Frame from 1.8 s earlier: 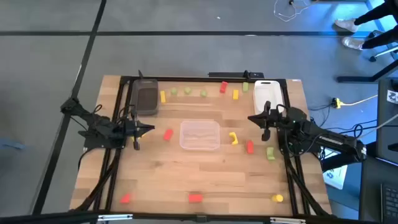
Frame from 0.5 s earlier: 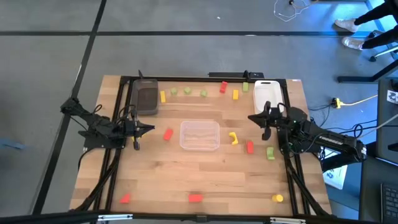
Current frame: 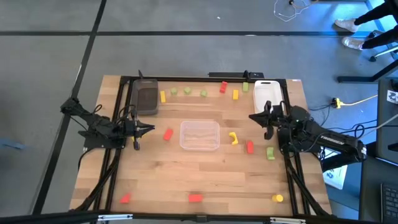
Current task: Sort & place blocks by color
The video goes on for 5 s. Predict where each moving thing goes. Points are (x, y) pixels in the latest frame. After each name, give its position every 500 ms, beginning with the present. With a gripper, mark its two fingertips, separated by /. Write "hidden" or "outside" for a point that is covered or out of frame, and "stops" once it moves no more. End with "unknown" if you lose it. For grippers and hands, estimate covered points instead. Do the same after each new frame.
robot's right gripper: (249, 116)/(249, 116) (253, 113)/(253, 113) (252, 114)/(252, 114) (245, 115)/(248, 111) (238, 123)/(244, 119) (231, 132)/(237, 127) (230, 133)/(236, 128) (233, 136)/(240, 131) (233, 140)/(239, 135) (233, 141)/(239, 136) (235, 132)/(236, 131)

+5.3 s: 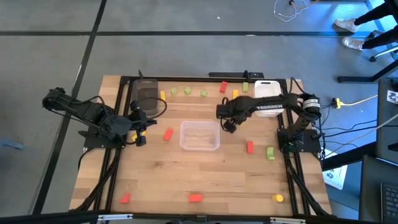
robot's left gripper: (157, 122)/(157, 122) (157, 122)/(157, 122) (157, 122)/(157, 122) (157, 121)/(157, 122) (157, 122)/(157, 122) (157, 121)/(157, 122) (157, 125)/(158, 126) (156, 131)/(156, 131) (147, 134)/(147, 134) (154, 137)/(154, 137) (154, 136)/(154, 136)
robot's right gripper: (241, 116)/(242, 115) (261, 98)/(262, 97) (272, 99)/(273, 98) (274, 103)/(276, 101) (271, 102)/(273, 101) (268, 100)/(269, 99) (242, 106)/(242, 105) (235, 134)/(235, 133) (231, 138)/(230, 136) stops

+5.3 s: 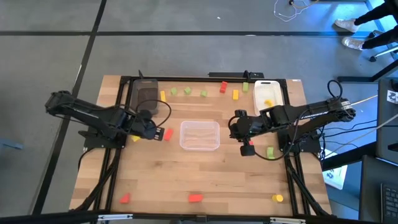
red rectangular block: (168, 134) hidden hidden hidden hidden hidden hidden hidden hidden (185, 133) (191, 134)
robot's left gripper: (155, 132)/(157, 133) (159, 131)/(167, 134) (163, 131)/(171, 135) (163, 131)/(170, 136) (165, 132)/(172, 136) (165, 132)/(172, 136) (163, 132)/(169, 136) (160, 133)/(164, 136) (163, 132)/(167, 136) (178, 130)/(181, 134) (193, 136)/(196, 141)

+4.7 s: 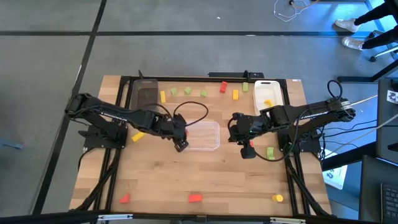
red rectangular block: (185, 133) (196, 135) hidden hidden hidden hidden hidden (195, 141) stops
robot's left gripper: (183, 132)/(186, 137) (194, 135)/(197, 140) (194, 132)/(197, 137) (194, 132)/(197, 137) (194, 133)/(197, 137) (194, 133)/(198, 139) (187, 128)/(191, 135) (157, 128)/(162, 133) (140, 132)/(147, 136) (138, 129)/(146, 132) (135, 133)/(142, 135)

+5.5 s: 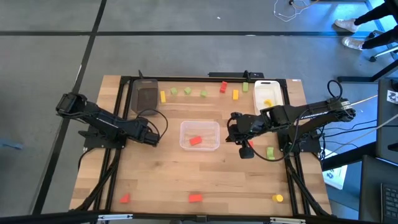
long yellow block: hidden (143, 140) (146, 142) (150, 142) hidden (180, 138) (180, 139) (182, 142) (184, 145) stops
robot's left gripper: (138, 135)/(144, 138) (142, 138)/(148, 140) (146, 139)/(150, 140) (152, 139)/(155, 140) (167, 135)/(169, 138) (181, 137)/(182, 141) (181, 139)/(182, 142) (184, 142)/(185, 146) (186, 145)/(186, 148) (188, 145)/(188, 149) (190, 145)/(189, 148)
robot's right gripper: (227, 142)/(226, 141) (227, 142)/(226, 141) (227, 142)/(226, 141) (224, 142)/(224, 141) (221, 141)/(221, 140) (216, 140)/(216, 137) (208, 138)/(206, 130) (205, 140)/(201, 133) (198, 145)/(194, 138) (194, 151)/(190, 144) (192, 151)/(187, 145)

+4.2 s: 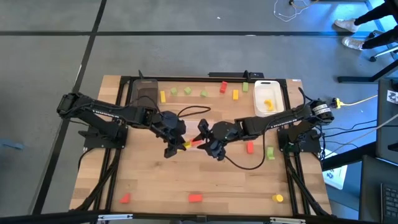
long yellow block: (185, 146) (186, 148) (186, 148) (186, 148) (188, 142) (193, 133) (208, 117) (226, 102) hidden hidden hidden
robot's left gripper: (187, 145)/(186, 148) (189, 145)/(188, 149) (190, 145)/(189, 148) (190, 145)/(189, 149) (190, 143)/(189, 148) (185, 131)/(185, 137) (177, 121)/(178, 126) stops
robot's right gripper: (197, 147)/(193, 141) (193, 151)/(188, 145) (191, 151)/(187, 145) (189, 149)/(188, 147) (189, 147)/(188, 145) (193, 143)/(192, 140) (208, 114)/(208, 112) (238, 99)/(240, 97) (260, 91)/(262, 90) (267, 97)/(269, 96) (265, 101)/(267, 100)

